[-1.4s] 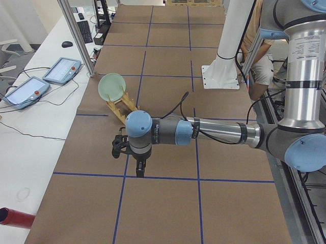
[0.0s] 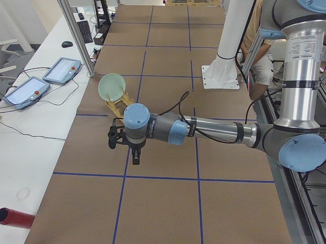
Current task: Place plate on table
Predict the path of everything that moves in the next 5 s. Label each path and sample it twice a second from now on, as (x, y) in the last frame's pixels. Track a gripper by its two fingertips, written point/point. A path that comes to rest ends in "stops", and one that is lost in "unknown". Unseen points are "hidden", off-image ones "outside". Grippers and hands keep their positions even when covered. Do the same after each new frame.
pale green plate: (112, 87) (112, 87) (112, 87) (112, 87) (112, 87) (112, 87) (111, 87) (109, 81) (110, 75) (128, 75) (146, 75)
robot's left gripper: (137, 163)/(138, 144) (122, 126)/(119, 110) (116, 95)/(110, 80) (114, 84)/(107, 70) (111, 83)/(104, 69) (108, 81)/(102, 69) (107, 80)/(101, 70) (104, 75)/(103, 74) (104, 60)/(103, 60) (113, 46)/(113, 46) (137, 56)/(136, 56)

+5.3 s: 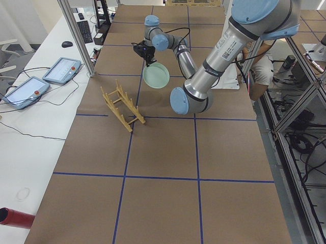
pale green plate: (156, 75) (165, 85) (171, 91) stops
robot's left gripper: (149, 68)/(149, 68) (162, 83)/(162, 83) (164, 85)/(162, 84) (142, 81)/(138, 74) (117, 104)/(119, 93) (106, 153)/(114, 138) (133, 169)/(138, 150) (146, 176)/(149, 157) (146, 176)/(149, 157) (146, 177)/(148, 158) (143, 182)/(145, 162)

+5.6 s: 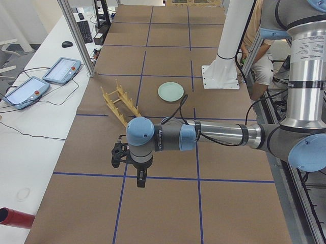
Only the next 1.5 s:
robot's left gripper: (142, 183)/(144, 163) (142, 185)/(144, 165) (142, 180)/(144, 160) (139, 176)/(143, 157)

